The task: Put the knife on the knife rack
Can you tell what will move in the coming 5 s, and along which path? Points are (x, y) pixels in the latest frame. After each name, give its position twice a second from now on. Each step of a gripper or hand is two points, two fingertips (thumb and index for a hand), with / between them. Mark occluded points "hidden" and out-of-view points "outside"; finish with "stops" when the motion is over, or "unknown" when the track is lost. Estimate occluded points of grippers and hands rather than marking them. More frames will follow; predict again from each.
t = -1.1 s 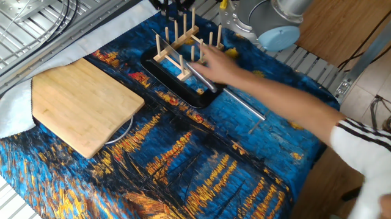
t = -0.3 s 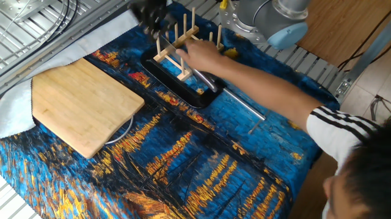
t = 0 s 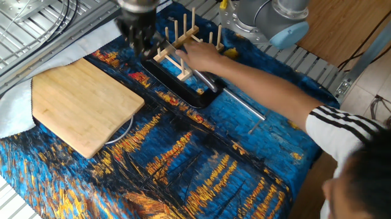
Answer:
human hand: (176, 52)/(185, 43) (199, 72)/(203, 58) (235, 115)/(232, 103) (242, 148)/(240, 141) (249, 150)/(243, 153) (248, 149)/(241, 152) (249, 149)/(243, 153) (247, 151)/(241, 153) (247, 153)/(244, 155) (250, 154)/(250, 158) (248, 152)/(244, 155)
gripper: (145, 58)/(137, 54) (139, 67)/(132, 63) (141, 70)/(133, 64) (142, 84)/(135, 78) (139, 104)/(132, 99) (135, 109)/(129, 104) (130, 112)/(124, 107) (129, 113)/(122, 108) (137, 99)/(130, 95) (140, 96)/(133, 91) (137, 98)/(129, 93)

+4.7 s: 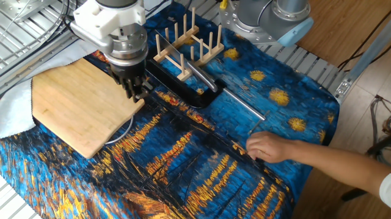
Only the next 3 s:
human hand: (250, 154)/(252, 159) (247, 151)/(241, 154) (247, 154)/(242, 154) (246, 157)/(247, 153) stops
gripper: (138, 99)/(131, 94) (138, 91)/(130, 86) (136, 78)/(136, 78) (143, 85)/(143, 85) (150, 93)/(150, 93) stops

